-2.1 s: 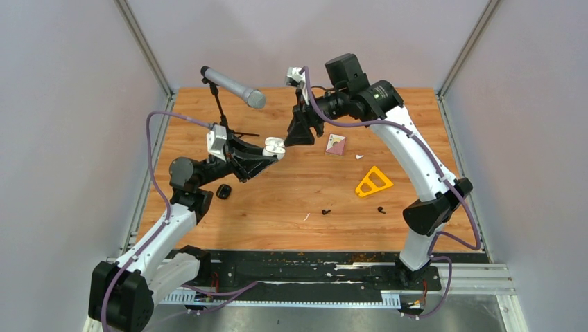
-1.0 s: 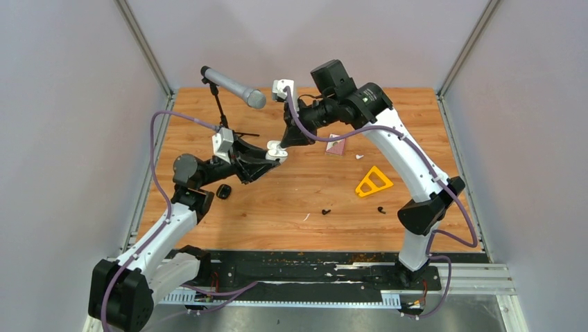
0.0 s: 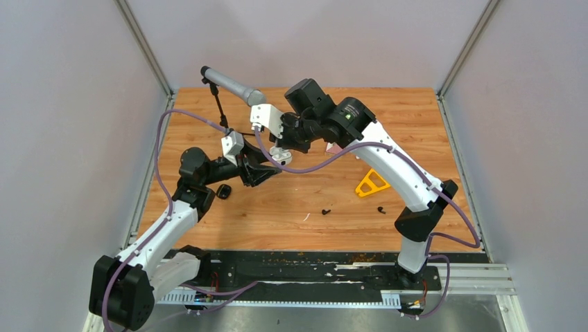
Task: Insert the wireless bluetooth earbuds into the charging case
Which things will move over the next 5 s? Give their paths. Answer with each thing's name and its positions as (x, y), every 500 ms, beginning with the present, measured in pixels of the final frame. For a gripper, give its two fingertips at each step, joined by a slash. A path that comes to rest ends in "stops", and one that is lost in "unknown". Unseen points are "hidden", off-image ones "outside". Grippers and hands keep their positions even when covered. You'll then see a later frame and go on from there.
robot's right gripper: (284, 146)/(285, 145) (282, 145)/(282, 143) (282, 144)/(282, 143) (282, 144)/(283, 142) (280, 143)/(281, 141) (279, 143)/(279, 142) (291, 158)/(294, 139) (360, 149)/(364, 145) (359, 155)/(363, 150) (355, 159)/(359, 153) (357, 159)/(359, 156)

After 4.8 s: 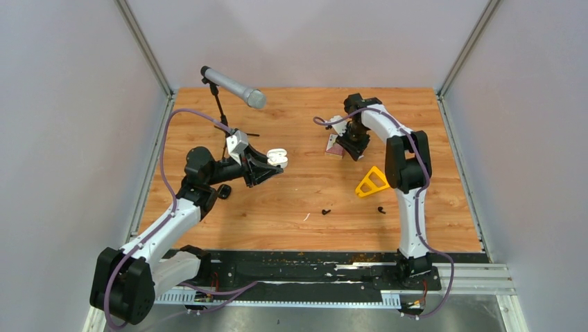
white charging case: (277, 159) (277, 159) (277, 159) (280, 159) (283, 160) (283, 159) (280, 155) (273, 158) (263, 162) (259, 164) (261, 166)
white earbud: (359, 157) (347, 170) (335, 189) (321, 164) (302, 155) (291, 165) (291, 185) (291, 192) stops
robot's left gripper: (281, 163)/(282, 168) (280, 163)/(282, 168) (280, 164)/(282, 169) (282, 163)/(283, 168) (288, 164)/(290, 170) (289, 164)/(290, 170) (286, 159)/(288, 164) (277, 162)/(279, 167) (263, 164)/(266, 170) stops
robot's right gripper: (356, 160)/(359, 155) (351, 165)/(353, 162) (332, 188)/(334, 187) (323, 158)/(323, 157) (294, 157)/(294, 157) (288, 156)/(288, 156) (297, 148)/(297, 148) (333, 176)/(334, 173) (303, 178)/(303, 174) (290, 185)/(292, 179) (290, 185)/(294, 178)

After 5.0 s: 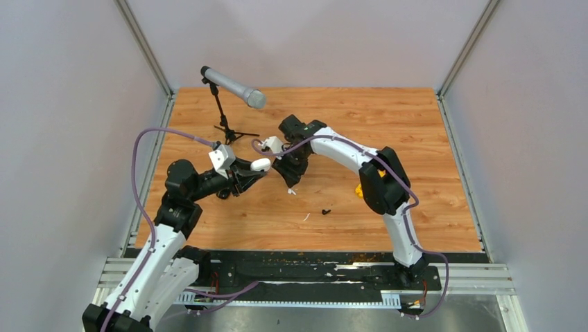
white charging case: (261, 166) (271, 169) (274, 170) (273, 168) (273, 166) (272, 165) (267, 160) (259, 155) (260, 158) (260, 160) (262, 162)
robot's left gripper: (263, 166)/(266, 171) (274, 171)/(275, 177) (278, 172)/(279, 178) (279, 170)/(279, 176) (278, 169)/(279, 175) (278, 170)/(279, 176) (271, 164)/(273, 170) (264, 159)/(266, 165) (264, 160)/(265, 166) (265, 161)/(266, 167) (270, 167)/(270, 173)
robot's right gripper: (290, 185)/(294, 178) (306, 156)/(309, 141) (277, 168)/(278, 150) (277, 171)/(279, 154) (274, 163)/(277, 147) (273, 160)/(276, 144) (290, 150)/(292, 138) (298, 175)/(301, 168) (295, 185)/(295, 177) (300, 184)/(300, 175) (282, 156)/(283, 138)

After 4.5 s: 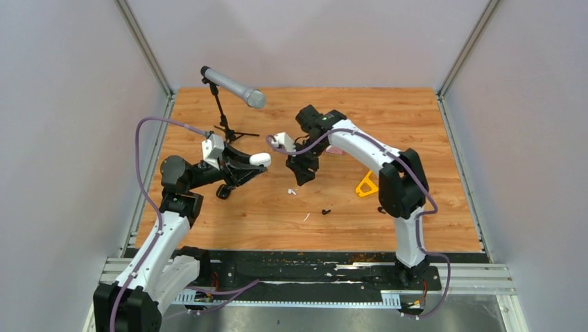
white charging case: (260, 160) (262, 162) (265, 164) (267, 165) (268, 164) (268, 163) (266, 163) (259, 157) (253, 149) (253, 141) (253, 142)
robot's left gripper: (265, 161)/(266, 167) (270, 167)/(271, 173) (272, 167)/(273, 173) (273, 167)/(274, 173) (273, 167)/(274, 173) (274, 169)/(275, 175) (273, 168)/(273, 174) (263, 164)/(264, 171) (259, 151)/(260, 158) stops
robot's right gripper: (300, 184)/(300, 174) (282, 156)/(282, 138) (268, 165)/(269, 147) (268, 163)/(270, 146) (267, 161)/(270, 143) (269, 154)/(273, 138) (291, 142)/(295, 126) (303, 165)/(307, 156) (294, 184)/(295, 174) (289, 191)/(291, 181) (286, 191)/(288, 182)

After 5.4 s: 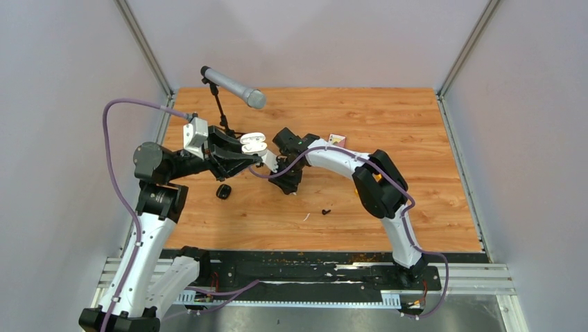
white earbud: (293, 193) (293, 193) (294, 193) (294, 192) (296, 189) (300, 187) (301, 187) (302, 187) (306, 186) (315, 181) (323, 175)
robot's right gripper: (287, 193)/(289, 184) (288, 194)/(290, 186) (288, 194)/(290, 185) (289, 193)/(291, 185) (291, 190)/(291, 186) (301, 175)/(301, 174) (306, 181)/(308, 174) (299, 186)/(306, 182) (303, 188)/(308, 185) (313, 181)/(318, 178) (331, 174)/(337, 170)

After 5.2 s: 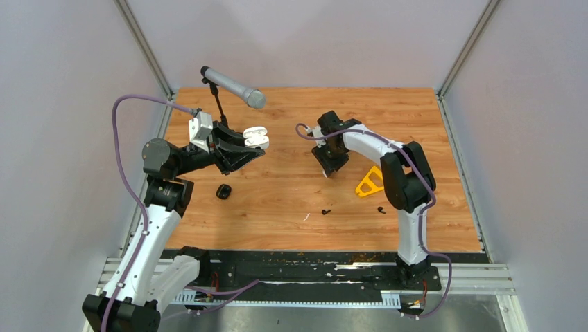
white charging case: (256, 138) (257, 138) (257, 138) (257, 138) (257, 138) (257, 138) (259, 137) (263, 134) (278, 128) (282, 105) (283, 102)
white earbud: (324, 173) (324, 172) (324, 172) (325, 174) (325, 174) (325, 174) (326, 170) (330, 145) (329, 99) (308, 86) (293, 87)
robot's left gripper: (262, 143)/(264, 149) (263, 143)/(264, 149) (263, 143)/(265, 149) (263, 143)/(265, 149) (263, 143)/(265, 149) (263, 143)/(265, 149) (264, 143)/(265, 149) (268, 139)/(269, 145) (283, 135)/(284, 141) (289, 111)/(291, 116) (290, 109)/(292, 113)
robot's right gripper: (328, 175)/(335, 170) (330, 165)/(333, 161) (325, 165)/(331, 161) (323, 172)/(329, 169) (324, 174)/(328, 171) (323, 173)/(327, 171) (324, 171)/(326, 170) (331, 141)/(333, 140) (330, 98)/(332, 96) (310, 85)/(312, 83) (292, 87)/(293, 85)

